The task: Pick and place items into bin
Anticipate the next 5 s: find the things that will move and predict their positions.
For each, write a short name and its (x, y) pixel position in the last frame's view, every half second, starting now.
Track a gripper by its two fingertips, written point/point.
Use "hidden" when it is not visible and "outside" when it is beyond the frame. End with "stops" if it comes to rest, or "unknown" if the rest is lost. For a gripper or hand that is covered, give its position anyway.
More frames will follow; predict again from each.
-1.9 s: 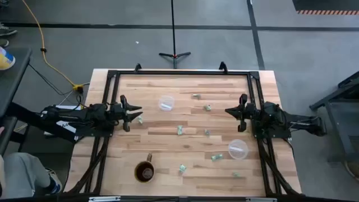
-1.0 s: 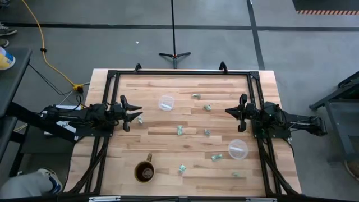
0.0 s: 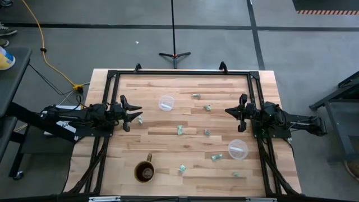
robot's right gripper: (225, 110)/(225, 110) (225, 110)/(225, 110) (225, 110)/(225, 110) (225, 110)/(225, 110) (225, 110)/(225, 110) (227, 106)/(227, 106) (224, 104)/(226, 100) (215, 104)/(219, 96) (207, 105)/(210, 98) (203, 108)/(206, 102) (204, 110)/(206, 105)

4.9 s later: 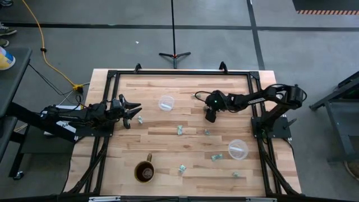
green wrapped candy: (208, 108) (206, 108) hidden hidden hidden hidden hidden (236, 148) stops
robot's right gripper: (204, 110)/(206, 104) (203, 106)/(203, 106) (205, 118)/(205, 118) (221, 140)/(221, 140) (237, 148)/(237, 148) (237, 149)/(238, 147) (211, 133)/(214, 126) (198, 106)/(201, 99) (197, 96)/(198, 89) (196, 98)/(197, 92) (198, 96)/(198, 93)

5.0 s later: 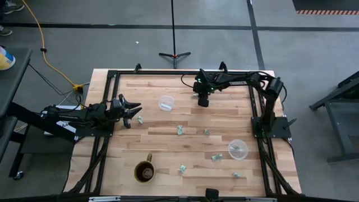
green wrapped candy: (196, 96) (192, 97) (168, 100) (168, 101) (167, 102) (167, 103) (167, 103) (167, 104) (167, 104) (167, 104) hidden
robot's right gripper: (198, 96)/(198, 93) (193, 97)/(193, 97) (172, 100)/(172, 100) (168, 99)/(168, 99) (168, 99)/(167, 97) (168, 104)/(168, 97) (199, 125)/(199, 118) (208, 135)/(209, 128) (208, 134)/(208, 129) (198, 129)/(197, 129) (168, 104)/(168, 104)

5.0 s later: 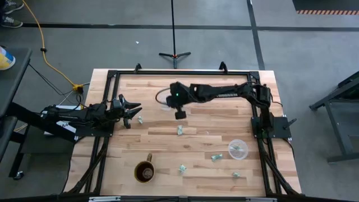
green wrapped candy: (179, 130) (179, 130) (179, 130) (179, 130) (179, 130) (179, 129) (175, 122) (170, 114) (165, 106) stops
robot's right gripper: (168, 104)/(168, 104) (165, 102)/(165, 100) (173, 123)/(170, 115) (179, 129)/(175, 121) (178, 129)/(175, 122) (178, 128)/(177, 125) (166, 115)/(166, 115) (167, 98)/(167, 97) (169, 107)/(168, 100) (201, 146)/(198, 138) (209, 160)/(208, 152)

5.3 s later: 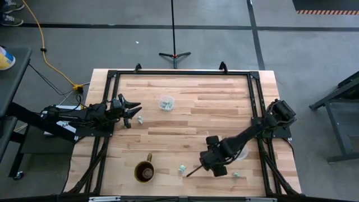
robot's right gripper: (212, 162)/(210, 155) (215, 161)/(213, 154) (214, 157)/(214, 156) (217, 149)/(217, 148) (233, 151)/(233, 150) (236, 148)/(236, 145) (214, 163)/(214, 156) (231, 179)/(232, 170) (235, 179)/(235, 171) (236, 176)/(236, 172) (235, 174)/(235, 174)

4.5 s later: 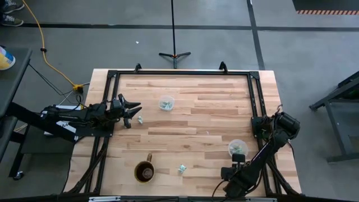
robot's right gripper: (236, 176)/(236, 172) (235, 174)/(235, 174) (224, 160)/(224, 160) (235, 150)/(235, 150) (228, 148)/(229, 144) (185, 162)/(185, 155) (182, 173)/(180, 166) (182, 171)/(182, 170) (207, 149)/(207, 149) (236, 149)/(236, 148) (239, 147)/(239, 145)

